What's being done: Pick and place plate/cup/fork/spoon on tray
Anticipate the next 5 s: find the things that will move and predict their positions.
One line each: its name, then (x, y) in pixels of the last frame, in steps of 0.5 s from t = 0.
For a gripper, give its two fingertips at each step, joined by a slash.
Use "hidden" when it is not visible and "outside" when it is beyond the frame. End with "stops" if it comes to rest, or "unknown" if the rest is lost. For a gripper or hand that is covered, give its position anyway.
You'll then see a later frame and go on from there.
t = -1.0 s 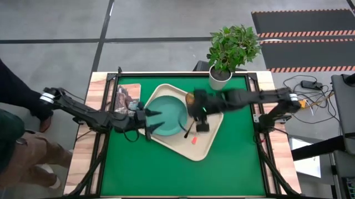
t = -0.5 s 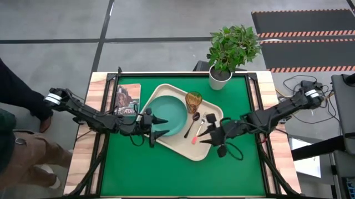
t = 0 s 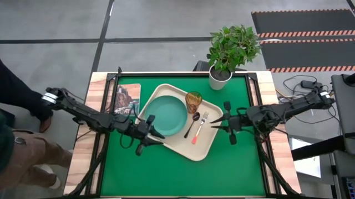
robot's left gripper: (166, 139)/(164, 144) (153, 131)/(153, 131) (143, 126)/(143, 126) (142, 126)/(142, 126) (142, 125)/(142, 125) (142, 125)/(142, 125) (144, 126)/(144, 126) (146, 128)/(146, 128) (148, 130)/(148, 130) (150, 127)/(150, 127) (140, 135)/(140, 135)
robot's right gripper: (210, 126)/(210, 124) (214, 124)/(214, 123) (217, 125)/(216, 124) (224, 125)/(223, 124) (232, 122)/(232, 121) (234, 124)/(234, 123) (228, 133)/(228, 132) (224, 124)/(224, 124) stops

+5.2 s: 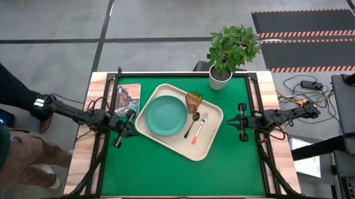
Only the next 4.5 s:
robot's left gripper: (140, 135)/(140, 135) (143, 125)/(143, 125) (143, 122)/(143, 122) (142, 124)/(142, 124) (144, 125)/(144, 125) (144, 126)/(144, 126) (145, 126)/(145, 126) (146, 128)/(146, 128) (141, 123)/(141, 123) (136, 121)/(136, 121)

